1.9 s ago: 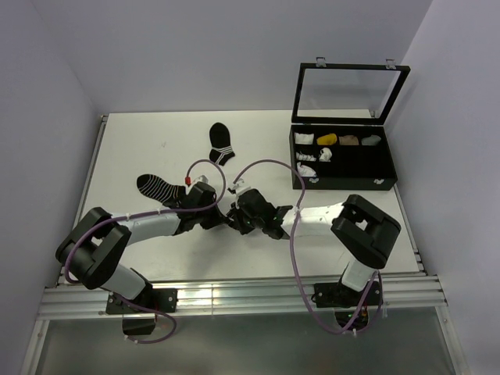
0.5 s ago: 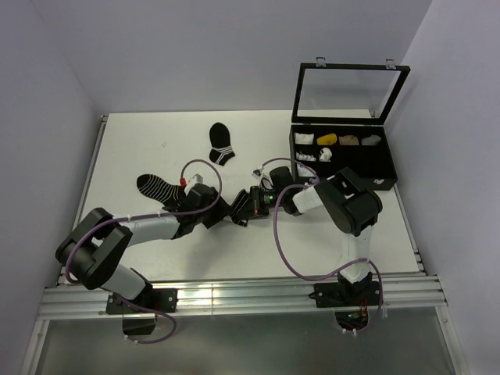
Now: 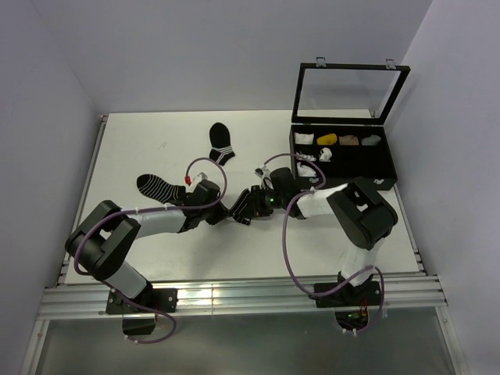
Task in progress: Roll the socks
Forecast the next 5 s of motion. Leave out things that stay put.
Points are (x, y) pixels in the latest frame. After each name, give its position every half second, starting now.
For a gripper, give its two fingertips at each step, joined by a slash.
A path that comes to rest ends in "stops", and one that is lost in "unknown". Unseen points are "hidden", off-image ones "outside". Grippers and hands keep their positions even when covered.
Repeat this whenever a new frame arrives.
robot's left gripper: (229, 213)/(229, 213) (226, 216)/(226, 216) (225, 217)/(225, 217) (225, 217)/(225, 217) (225, 217)/(225, 217) (218, 220)/(225, 216) (203, 224)/(220, 211) (210, 221)/(226, 211) (217, 219)/(230, 212) (223, 218)/(226, 215) (224, 218)/(226, 217)
robot's right gripper: (241, 216)/(243, 215) (230, 227)/(238, 221) (233, 230)/(240, 222) (232, 226)/(240, 219) (233, 228)/(240, 221) (233, 224)/(235, 223) (233, 225)/(234, 224) (233, 224)/(234, 224) (233, 223)/(234, 223) (234, 223)/(234, 223) (235, 223)/(241, 222)

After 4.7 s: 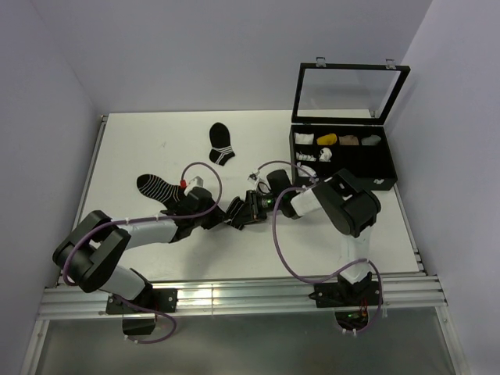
robot's left gripper: (225, 217)/(227, 216) (223, 219)/(225, 218) (223, 219)/(225, 218) (223, 219)/(225, 218) (215, 221)/(226, 216) (207, 223)/(223, 212) (215, 224)/(228, 215) (222, 221)/(227, 218) stops
robot's right gripper: (235, 223)/(237, 223) (235, 224)/(241, 221) (230, 231)/(238, 223) (230, 228)/(236, 223) (231, 225)/(231, 225) (234, 226)/(234, 226) (235, 227)/(235, 227) (236, 227)/(236, 227) (237, 225)/(245, 222) (232, 231)/(240, 223) (231, 233)/(236, 227)

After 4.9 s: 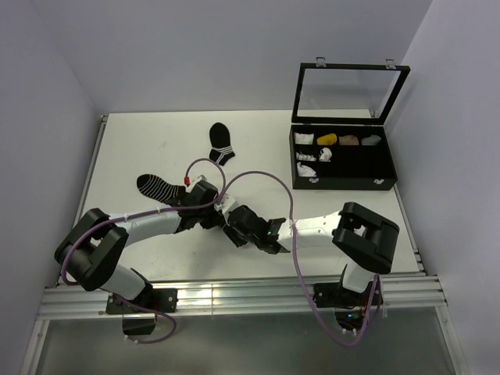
robot's left gripper: (224, 221)/(225, 220) (220, 222)/(227, 218) (208, 223)/(224, 212) (215, 224)/(230, 214) (223, 221)/(232, 215) (229, 218)/(232, 217) (226, 219)/(229, 218) (226, 220)/(228, 219) (224, 219)/(227, 218) (211, 226)/(228, 214) (217, 225)/(232, 214)
robot's right gripper: (230, 234)/(236, 226) (233, 229)/(233, 229) (238, 226)/(238, 226) (240, 227)/(240, 227) (240, 227)/(240, 227) (240, 225)/(248, 223) (237, 227)/(244, 221) (233, 233)/(240, 226) (236, 228)/(236, 228) stops

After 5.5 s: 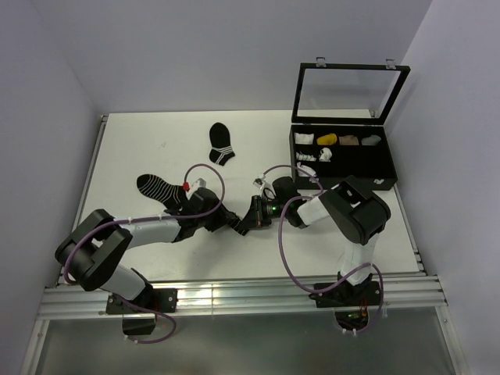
robot's left gripper: (227, 221)/(234, 216) (229, 220)/(231, 218) (229, 220)/(231, 219) (226, 221)/(231, 219) (217, 226)/(230, 218) (215, 223)/(231, 213) (217, 223)/(232, 215) (218, 222)/(233, 214) (221, 219)/(234, 211) (225, 216)/(237, 209) (226, 215)/(239, 207)

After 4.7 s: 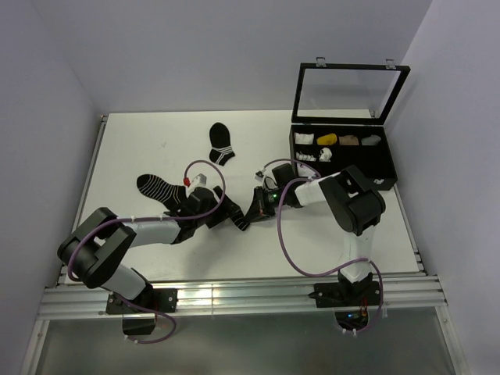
black striped sock bundle: (240, 220) (241, 219) (239, 218) (238, 217) (236, 217) (234, 218) (233, 218) (234, 219) (246, 211) hidden hidden
robot's left gripper: (225, 216)/(239, 207) (228, 213)/(241, 206) (233, 210)/(237, 208) (231, 211)/(235, 209) (229, 214)/(232, 212) (228, 215)/(232, 213) (229, 215)/(232, 213) (224, 217)/(232, 212) (197, 202)/(214, 189) (150, 179)/(170, 161) (112, 173)/(137, 155)
robot's right gripper: (245, 221)/(245, 221) (246, 220)/(246, 220) (245, 219)/(245, 219) (246, 214)/(256, 209) (232, 225)/(245, 214) (230, 228)/(242, 217) (231, 224)/(237, 219) (233, 226)/(237, 222) (247, 222)/(251, 219) (304, 173)/(308, 173) (346, 160)/(351, 162)

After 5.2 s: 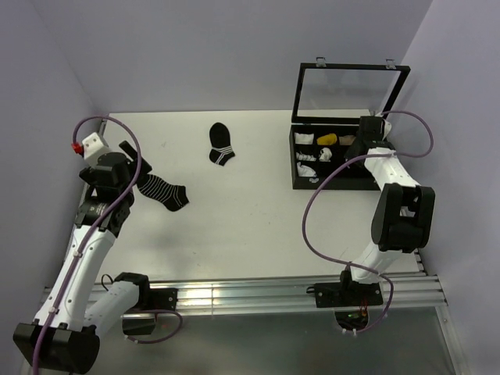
robot's right gripper: (350, 158)/(354, 161) (353, 152)/(357, 155) (358, 155)/(362, 157) (348, 156)/(352, 158) (346, 158)/(349, 161) (344, 159)/(348, 161) (343, 156)/(351, 161) (345, 155)/(354, 160) (345, 157)/(351, 162) (347, 152)/(355, 157) (356, 149)/(360, 152)

